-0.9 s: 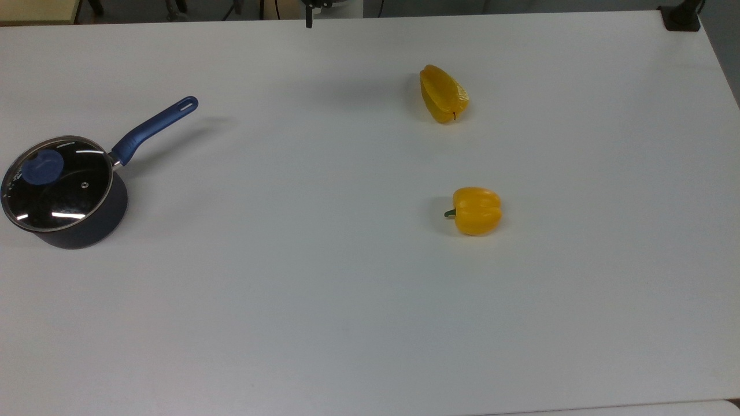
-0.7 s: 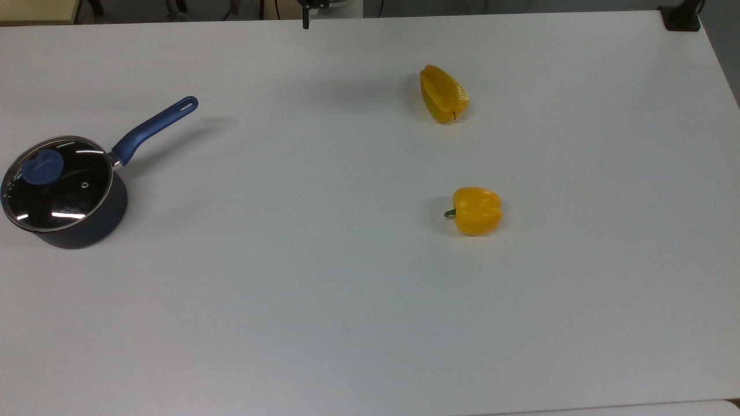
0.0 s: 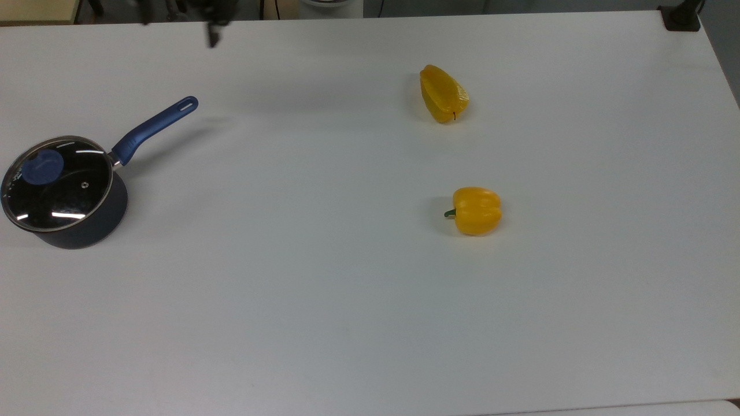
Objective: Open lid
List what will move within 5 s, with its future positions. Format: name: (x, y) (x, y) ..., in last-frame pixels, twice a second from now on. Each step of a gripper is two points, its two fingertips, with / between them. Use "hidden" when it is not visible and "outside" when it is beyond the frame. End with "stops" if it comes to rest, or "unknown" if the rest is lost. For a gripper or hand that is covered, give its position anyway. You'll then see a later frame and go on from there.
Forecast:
glass lid with blue knob: (58, 183) (58, 183) (58, 183) (58, 183) (58, 183) (57, 184) (54, 184) (60, 178) (189, 206) (309, 221) (330, 237)
gripper: (155, 23)/(216, 42) (18, 54)/(64, 82) outside/(10, 126) outside/(30, 165) (19, 158)/(53, 186) (30, 169)/(54, 188) (30, 170)/(53, 188) (16, 148)/(40, 166) (165, 195)/(197, 207) (296, 208)/(330, 213) (314, 234)/(348, 237)

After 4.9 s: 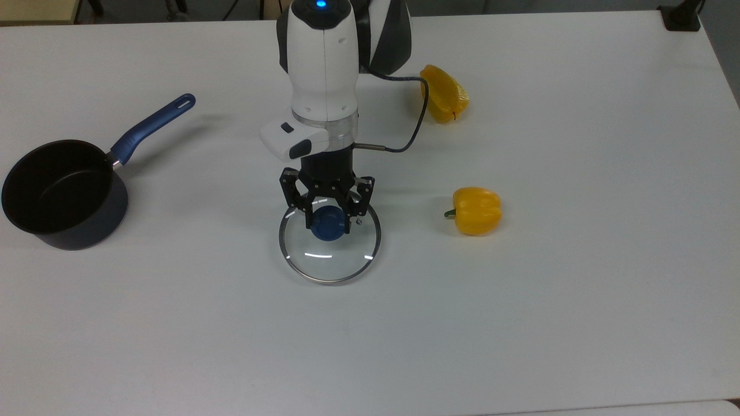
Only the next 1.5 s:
gripper: (312, 229)/(347, 232) (316, 235)/(351, 238) (298, 206)/(353, 213) (247, 92)/(307, 100)

